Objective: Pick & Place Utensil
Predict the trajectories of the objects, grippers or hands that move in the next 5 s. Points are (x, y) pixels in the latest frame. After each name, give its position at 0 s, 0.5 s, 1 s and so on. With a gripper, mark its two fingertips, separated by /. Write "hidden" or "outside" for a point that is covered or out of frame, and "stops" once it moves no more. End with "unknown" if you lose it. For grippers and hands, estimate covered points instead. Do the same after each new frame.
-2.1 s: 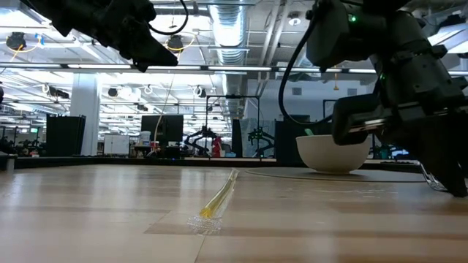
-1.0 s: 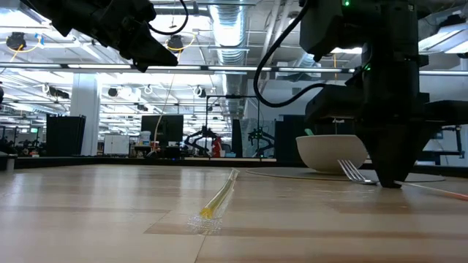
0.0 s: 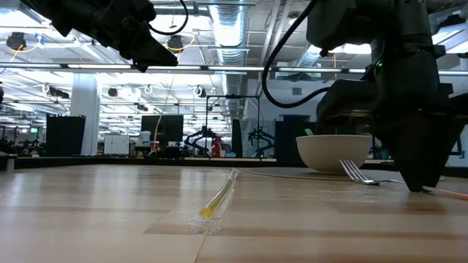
fork with orange handle: (406, 183) (379, 162) (366, 66) (361, 91) (356, 116) (351, 138) stops
robot's right gripper: (430, 198)/(439, 198) (377, 166)/(378, 166) (367, 71)/(367, 71) (347, 109)/(347, 109) (347, 132)/(347, 132) (346, 127)/(353, 126) (310, 61)/(318, 63) outside outside outside outside

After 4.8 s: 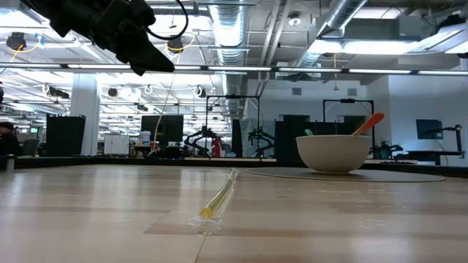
amber translucent cup: hidden hidden hidden (332, 66) (321, 74) (340, 101) (346, 118) (346, 130) (343, 131) (340, 131) (339, 133)
robot's right gripper: outside outside outside (345, 33)/(345, 33) (305, 54)/(306, 54) (324, 83)/(325, 83) (340, 107)/(341, 107) (331, 113)/(334, 113) (329, 113)/(336, 112) (331, 109)/(338, 109) (311, 71)/(319, 72)

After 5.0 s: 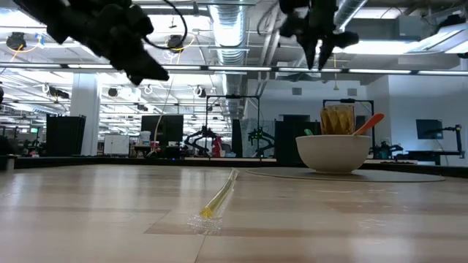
yellow straw in clear wrapper: (219, 199) (219, 199) (219, 199) (214, 197) (210, 195) (207, 194) (205, 199) (255, 186) (309, 181) hidden (341, 58)
robot's left gripper: (168, 76)/(167, 73) (154, 91)/(152, 85) (154, 96)/(151, 90) (154, 91)/(150, 86) (151, 97)/(147, 92) (148, 101)/(144, 96) stops
robot's right gripper: (311, 71)/(319, 72) (292, 32)/(299, 35) (238, 20)/(248, 30) (225, 87)/(235, 97) (217, 140)/(230, 144) (211, 169)/(224, 172) (226, 168)/(239, 170) (229, 177)/(235, 177) (201, 120)/(202, 120) outside (315, 27)/(315, 27)

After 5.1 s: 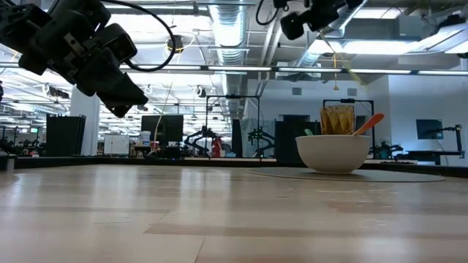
yellow straw in clear wrapper: (341, 58) (332, 52) (324, 46) (320, 60) (326, 94) (331, 106) (329, 110) (328, 114) stops
robot's left gripper: (146, 100)/(142, 95) (158, 80)/(154, 74) (165, 68)/(161, 62) (164, 69)/(160, 64) (165, 69)/(162, 64) (165, 69)/(162, 64) (165, 69)/(162, 64) (157, 30)/(155, 28) (120, 17)/(120, 17) (111, 13)/(111, 13) (118, 44)/(118, 43)
robot's right gripper: (318, 31)/(318, 31) (320, 27)/(320, 27) (272, 9)/(272, 9) (295, 17)/(295, 17) (304, 48)/(304, 48) (310, 68)/(313, 67) (298, 58)/(307, 56) (291, 22)/(299, 19) (331, 31)/(334, 33) (339, 49)/(339, 52) (359, 55)/(357, 58)

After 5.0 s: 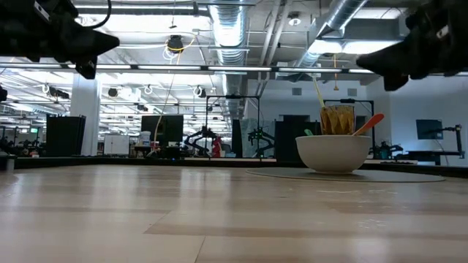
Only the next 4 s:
robot's left gripper: (118, 44)/(118, 43) (118, 56)/(117, 56) (115, 56)/(114, 55) stops
robot's right gripper: (359, 55)/(357, 58) (368, 51)/(365, 54) (359, 67)/(359, 69) stops

